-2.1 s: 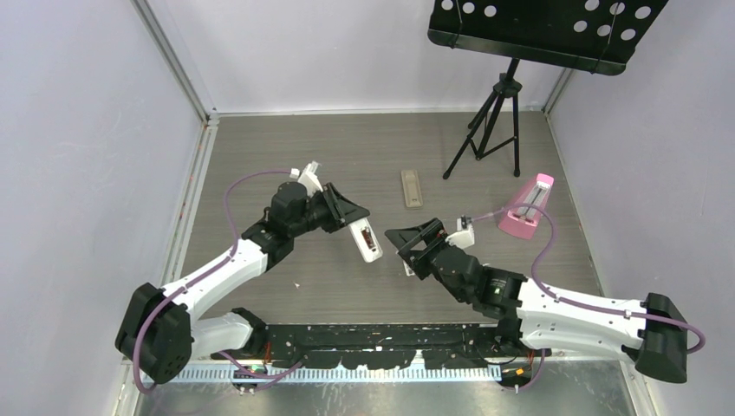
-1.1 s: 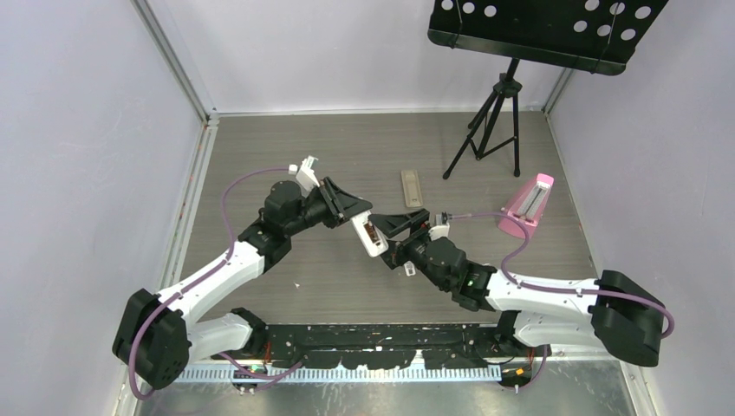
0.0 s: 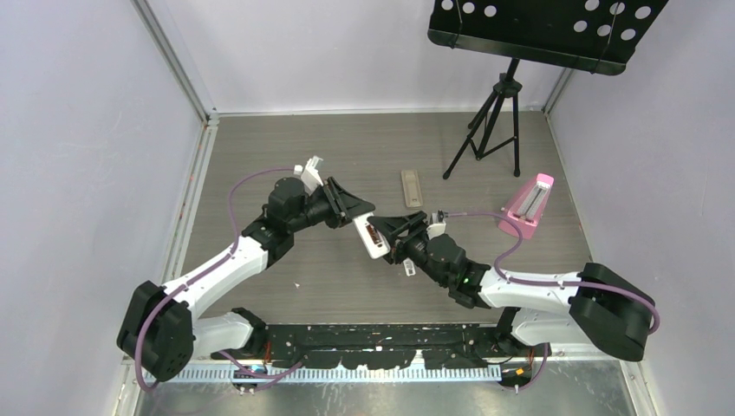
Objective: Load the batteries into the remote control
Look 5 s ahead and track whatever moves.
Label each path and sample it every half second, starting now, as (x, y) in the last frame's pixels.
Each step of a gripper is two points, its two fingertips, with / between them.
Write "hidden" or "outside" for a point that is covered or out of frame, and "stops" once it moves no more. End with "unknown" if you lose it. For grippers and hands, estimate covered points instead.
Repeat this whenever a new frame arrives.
white remote control: (369, 232) (370, 229) (372, 226) (371, 228) (368, 234) (362, 235) (355, 238) (353, 241) (351, 243) (346, 243) (337, 243)
small dark battery: hidden hidden hidden hidden hidden hidden hidden hidden (428, 226) (424, 231) (414, 240)
robot's left gripper: (371, 210)/(374, 207) (372, 208)/(374, 204) (375, 204)/(377, 200) (375, 205)/(377, 203) (375, 211)/(377, 211) (372, 211)/(375, 211) (357, 216)/(361, 217) (358, 218)/(361, 218) (357, 218)/(361, 219) (354, 219)/(358, 220) (341, 219)/(345, 219)
robot's right gripper: (368, 220)/(368, 234) (370, 217)/(371, 226) (372, 215)/(377, 223) (381, 225)/(394, 230) (375, 234)/(386, 233) (372, 233)/(383, 232) (411, 223)/(433, 227) (435, 237)/(452, 239) (433, 224)/(439, 224) (412, 232)/(413, 232) (405, 239)/(408, 236)

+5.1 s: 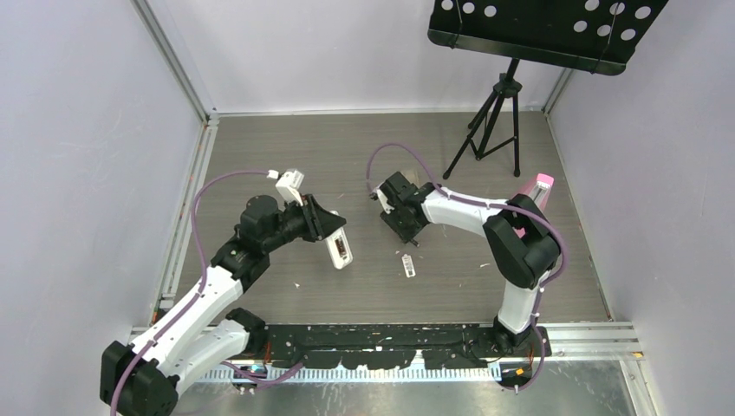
white remote control: (336, 242) (334, 244) (334, 244) (334, 245) (334, 244) (335, 244) (342, 245) (352, 245) (359, 244) stops
small dark battery: (413, 241) (412, 242) hidden hidden hidden hidden hidden hidden hidden (368, 245) (368, 245)
robot's left gripper: (339, 218)/(344, 219) (336, 219)/(341, 220) (336, 219)/(340, 219) (336, 220)/(340, 220) (335, 220)/(340, 220) (335, 220)/(340, 220) (346, 221)/(351, 221) (357, 221)/(360, 221) (365, 220)/(367, 219) stops
robot's right gripper: (404, 240)/(410, 234) (399, 229)/(412, 225) (395, 242)/(404, 245) (408, 240)/(416, 245) (415, 230)/(429, 238) (423, 232)/(425, 233) (424, 237)/(428, 238) (418, 233)/(420, 234) (377, 237)/(379, 236) (368, 242)/(369, 241) (367, 244)/(371, 243)

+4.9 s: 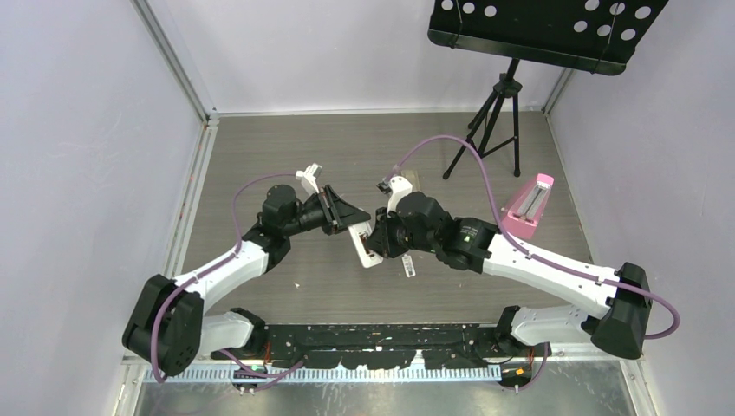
white remote control: (363, 241) (363, 240) (364, 236) (362, 217) (361, 205) (361, 205) (361, 206) (361, 209) (361, 216) (361, 224) (359, 228)
small dark battery: (367, 245) (369, 243) (370, 239) (367, 219) (365, 206) (365, 206) (365, 208) (365, 211) (366, 220) (365, 230) (364, 234)
robot's left gripper: (367, 218)/(369, 215) (367, 218)/(370, 215) (367, 213)/(368, 210) (358, 193)/(357, 188) (356, 185)/(354, 181) (356, 185)/(354, 180) (357, 185)/(355, 181) (358, 183)/(357, 181) (357, 192)/(358, 192) (363, 202)/(364, 204) (363, 204)/(364, 206)
robot's right gripper: (368, 244)/(370, 243) (366, 246)/(372, 243) (368, 232)/(386, 227) (372, 217)/(386, 223) (366, 208)/(375, 217) (366, 208)/(373, 216) (368, 211)/(370, 216) (370, 211)/(374, 217) (377, 226)/(391, 234) (375, 228)/(391, 228) (365, 228)/(374, 227)

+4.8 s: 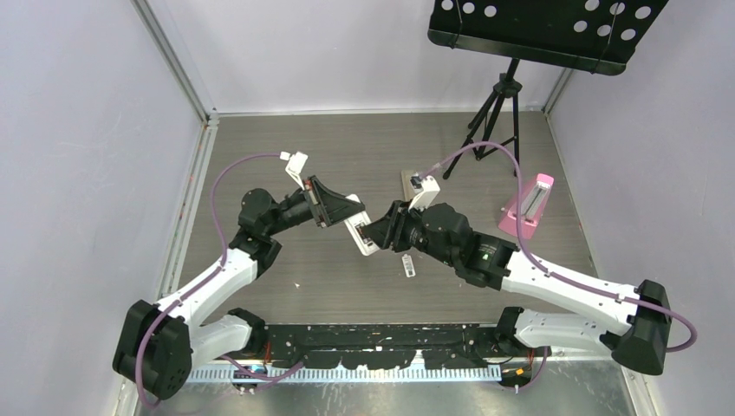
white remote control: (359, 228) (358, 229) (347, 242) (342, 241) (338, 241) (338, 242) (338, 242) (336, 242) (334, 240) (329, 236) (323, 235)
small white battery cover: (409, 265) (409, 265) (409, 265) (409, 265) (409, 265) (419, 272) (422, 276) stops
small dark battery: (364, 233) (363, 234) (352, 246) (346, 243) (341, 244) (341, 245) (341, 245) (340, 244) (338, 242) (334, 238) (328, 237)
robot's left gripper: (363, 204)/(365, 206) (362, 206)/(364, 207) (347, 219)/(351, 218) (339, 220)/(344, 219) (334, 219)/(338, 218) (334, 220)/(338, 219) (334, 220)/(339, 219) (333, 220)/(338, 219) (330, 217)/(335, 217) (324, 215)/(329, 213) (318, 213)/(323, 212)
robot's right gripper: (365, 228)/(375, 226) (363, 229)/(374, 228) (383, 244)/(408, 241) (402, 256)/(425, 253) (401, 256)/(422, 254) (421, 258)/(439, 258) (431, 273)/(444, 272) (421, 276)/(444, 271) (409, 275)/(430, 264) (411, 277)/(424, 260) (418, 282)/(428, 262)

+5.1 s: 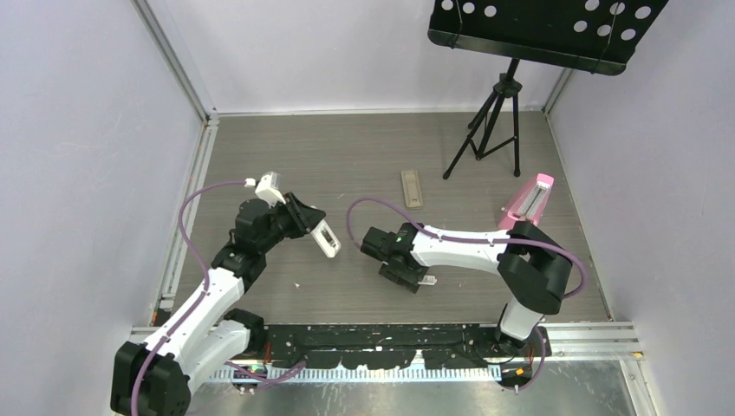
white remote control: (323, 234) (320, 233) (320, 233) (322, 234) (327, 237) (332, 238) (338, 240) (346, 242) (355, 244) stops
small white battery cover: (424, 279) (426, 278) (433, 263) (434, 263) (429, 266) hidden hidden hidden (382, 261) (366, 247) hidden
small dark battery: (327, 237) (325, 237) (325, 237) (326, 237) (332, 240) (337, 242) (341, 244) (349, 246) (359, 248) (359, 247) hidden
robot's left gripper: (317, 213)/(322, 212) (313, 212)/(319, 210) (314, 212)/(319, 210) (314, 212)/(320, 211) (322, 215)/(327, 214) (331, 218)/(336, 217) (337, 218)/(340, 217) (347, 221)/(350, 221) (360, 221)/(363, 221) stops
robot's right gripper: (418, 283)/(428, 263) (422, 281)/(429, 265) (426, 258)/(435, 248) (421, 260)/(442, 256) (419, 264)/(438, 264) (428, 275)/(442, 274) (428, 274)/(437, 273) (418, 270)/(425, 268) (389, 276)/(396, 271) (370, 260)/(378, 255) (364, 255)/(371, 251)

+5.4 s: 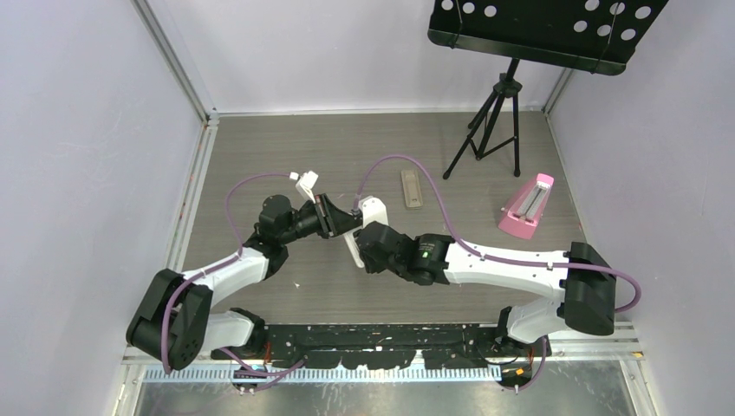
white remote control: (356, 242) (356, 242) (356, 242) hidden hidden (357, 243) (356, 253) (356, 253) (352, 250) (347, 253) (345, 255)
small white battery cover: hidden hidden hidden hidden (389, 272) (423, 311) (423, 311) (422, 313) (421, 314) (421, 314) hidden
small dark battery: hidden hidden hidden hidden hidden (361, 246) (360, 256) (361, 256) (357, 251) (353, 254) (350, 256)
robot's left gripper: (359, 220)/(362, 220) (359, 220)/(362, 220) (359, 221)/(362, 221) (359, 220)/(362, 219) (362, 222)/(364, 220) (358, 222)/(361, 221) (352, 235)/(356, 233) (352, 240)/(356, 237) (340, 235)/(348, 228) (318, 248)/(337, 232) (304, 253)/(329, 240)
robot's right gripper: (363, 255)/(370, 251) (364, 257)/(372, 253) (362, 256)/(370, 251) (362, 255)/(371, 250) (356, 261)/(378, 249) (370, 251)/(395, 244) (417, 294)/(432, 290) (413, 314)/(430, 308) (413, 313)/(423, 310) (411, 310)/(432, 303) (422, 317)/(434, 313)

